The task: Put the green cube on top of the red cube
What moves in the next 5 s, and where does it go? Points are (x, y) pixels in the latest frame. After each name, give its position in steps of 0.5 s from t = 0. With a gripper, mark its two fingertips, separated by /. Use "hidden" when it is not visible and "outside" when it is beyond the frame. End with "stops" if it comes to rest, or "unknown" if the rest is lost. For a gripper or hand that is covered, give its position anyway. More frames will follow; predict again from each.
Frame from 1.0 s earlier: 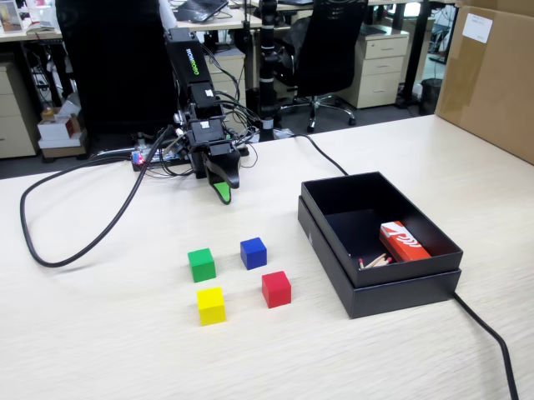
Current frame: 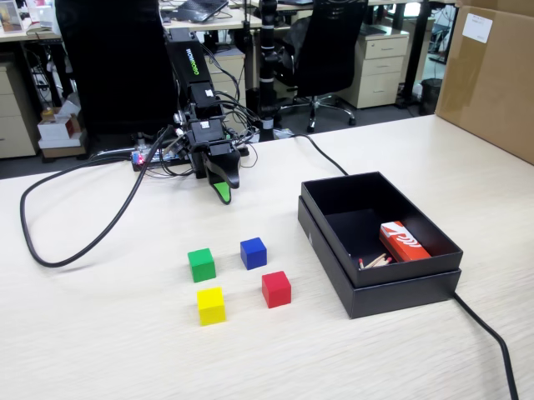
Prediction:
green cube: (202, 265) (202, 265) (202, 265) (202, 265) (202, 265) (202, 265) (202, 265) (202, 265) (202, 264) (202, 263) (216, 241)
black robot gripper: (227, 202)/(235, 187) (227, 202)/(235, 187) (227, 202)/(235, 187) (225, 200)/(234, 187) (224, 198)/(233, 188) (218, 201)/(229, 195) (196, 229)/(208, 227) (191, 258)/(202, 259) (191, 268)/(200, 270) (191, 272)/(197, 276) (205, 251)/(210, 254)

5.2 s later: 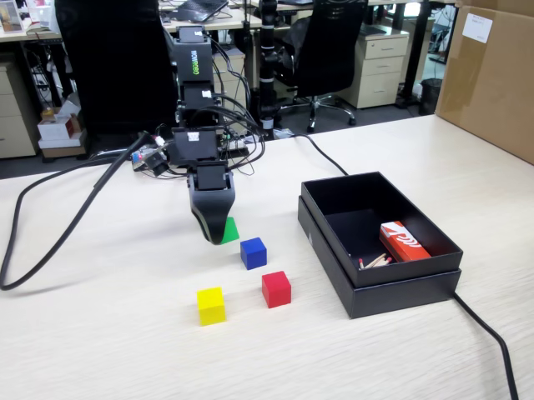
green cube: (223, 229) (263, 246) (279, 257) (279, 262) (278, 268) (279, 273) (281, 277) stops
black robot gripper: (212, 240)/(217, 243) (249, 258)/(258, 262) (264, 267)/(274, 270) (263, 270)/(274, 273) (262, 272)/(273, 275) (258, 264)/(271, 262) (248, 243)/(263, 236) (226, 207)/(238, 200) (221, 203)/(231, 191) (222, 208)/(230, 188) (223, 208)/(230, 186)

